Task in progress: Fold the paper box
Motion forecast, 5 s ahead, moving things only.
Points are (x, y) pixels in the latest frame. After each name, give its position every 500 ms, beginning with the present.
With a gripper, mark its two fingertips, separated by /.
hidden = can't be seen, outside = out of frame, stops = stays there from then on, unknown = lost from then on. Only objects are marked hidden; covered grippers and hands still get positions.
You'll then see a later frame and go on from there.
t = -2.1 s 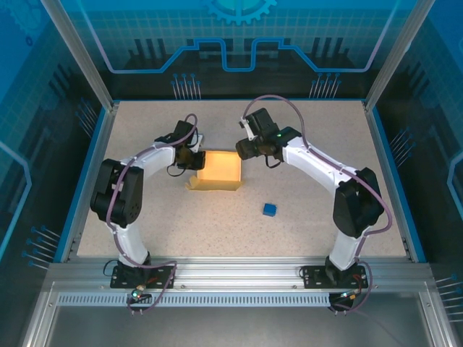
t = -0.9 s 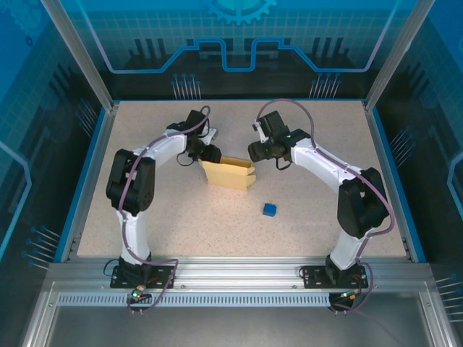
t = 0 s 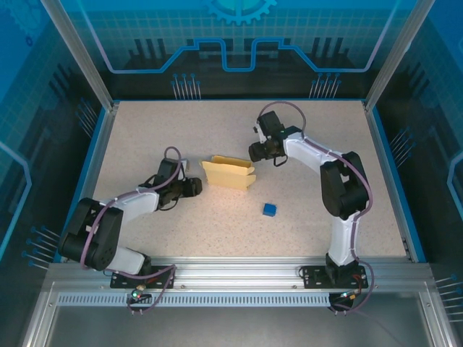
yellow paper box: (229, 173) (232, 170) (238, 166) (243, 164) (243, 163) (238, 160) stops
robot's left gripper: (187, 186)/(199, 185) (198, 181)/(209, 180) (207, 161)/(217, 160) (214, 155)/(224, 154) (219, 150)/(229, 149) (205, 147)/(216, 146) (200, 152)/(212, 152) (201, 155)/(212, 157) stops
robot's right gripper: (255, 155)/(269, 152) (256, 156)/(270, 153) (264, 157)/(279, 154) (271, 170)/(285, 166) (262, 176)/(275, 171) (253, 179)/(267, 174) (261, 184)/(276, 179) (263, 209)/(283, 206) (258, 211)/(277, 210) (251, 210)/(268, 207) (251, 211)/(263, 207)

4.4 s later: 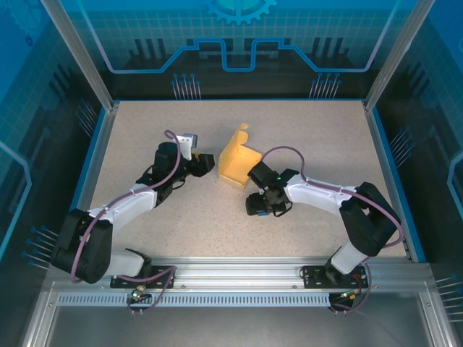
small blue block: (263, 210) hidden hidden hidden hidden hidden hidden (242, 164) stops
robot's right gripper: (253, 210)/(270, 208) (251, 211)/(264, 207) (252, 203)/(261, 198) (247, 166)/(256, 159) (244, 164)/(251, 157) (241, 165)/(247, 158) (239, 168)/(248, 157) (244, 160)/(255, 150) (260, 146)/(274, 140) (256, 150)/(270, 147) (250, 162)/(261, 159)

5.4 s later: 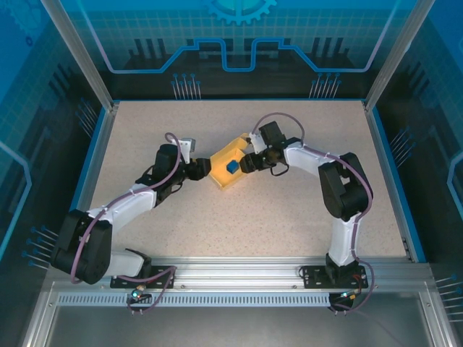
yellow paper box: (230, 161) (221, 161) (221, 161) (221, 161) (221, 161) (221, 161) (221, 161) (221, 160) (221, 160) (222, 158) (233, 156)
robot's left gripper: (196, 161)/(208, 162) (177, 163)/(191, 161) (184, 164)/(197, 164) (183, 165)/(197, 165) (185, 164)/(198, 164) (187, 159)/(201, 160) (194, 154)/(201, 155) (196, 155)/(199, 155) (196, 155)/(199, 155) (198, 153)/(198, 154) (210, 149)/(210, 149)
robot's right gripper: (242, 168)/(254, 164) (237, 172)/(249, 168) (239, 152)/(251, 146) (237, 149)/(243, 146) (237, 148)/(240, 146) (238, 148)/(239, 147) (239, 148)/(240, 147) (239, 148)/(240, 147) (239, 149)/(240, 148) (241, 148)/(243, 147) (251, 148)/(253, 147)

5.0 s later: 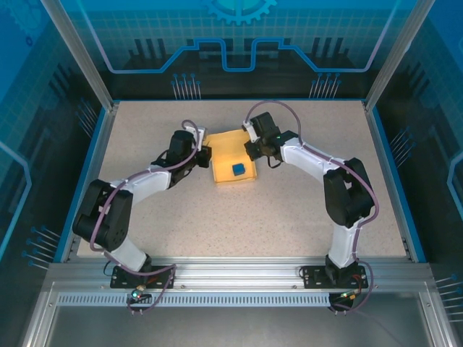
yellow paper box: (232, 156) (236, 154) (237, 153) (237, 153) (237, 153) (237, 153) (238, 155) (240, 157) (242, 159) (240, 164) (242, 167)
robot's left gripper: (209, 150)/(209, 150) (214, 146)/(215, 146) (215, 145)/(216, 145) (216, 145)/(216, 145) (215, 145)/(215, 145) (215, 145)/(215, 145) (215, 149)/(215, 149) (216, 151)/(216, 151) (218, 154)/(218, 154) (217, 157)/(217, 157) (218, 162)/(218, 162)
robot's right gripper: (251, 147)/(252, 147) (256, 148)/(258, 147) (257, 147)/(258, 147) (257, 147)/(258, 147) (256, 145)/(257, 145) (255, 145)/(257, 145) (256, 146)/(258, 146) (255, 144)/(257, 143) (258, 148)/(259, 148) (257, 154)/(258, 154) (258, 156)/(259, 156)

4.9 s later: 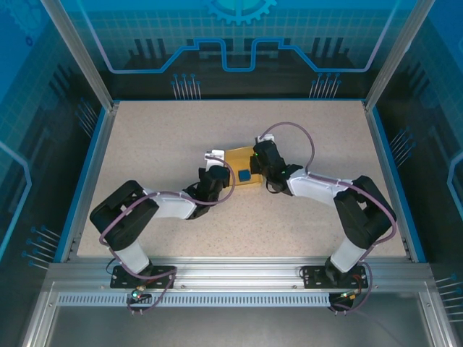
yellow paper box: (242, 167) (242, 170) (242, 172) (240, 174) (238, 175) stops
robot's left gripper: (218, 161)/(218, 161) (219, 166)/(219, 167) (219, 168)/(220, 168) (217, 171)/(220, 171) (216, 171)/(224, 172) (210, 173)/(226, 176) (210, 176)/(226, 182) (205, 174)/(219, 178) (204, 180)/(216, 181) (211, 171)/(222, 172) (219, 171)/(227, 173)
robot's right gripper: (258, 156)/(259, 156) (258, 157)/(259, 157) (259, 160)/(260, 160) (259, 164)/(260, 164) stops

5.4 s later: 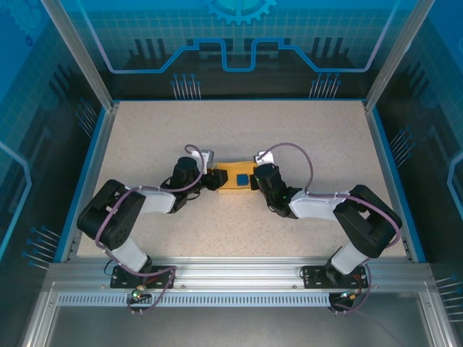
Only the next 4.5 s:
robot's left gripper: (219, 171)/(227, 172) (216, 175)/(225, 176) (213, 175)/(223, 177) (207, 171)/(219, 174) (210, 154)/(221, 157) (226, 152)/(233, 155) (232, 163)/(239, 166) (235, 173)/(242, 176) (236, 176)/(242, 180) (235, 178)/(242, 181)
robot's right gripper: (259, 167)/(259, 167) (258, 169)/(258, 169) (258, 170)/(258, 170) (258, 170)/(258, 170) (258, 170)/(258, 170) (258, 170)/(258, 170) (258, 171)/(259, 171) (260, 179)/(263, 178) (263, 185)/(270, 183) (265, 185)/(275, 181)

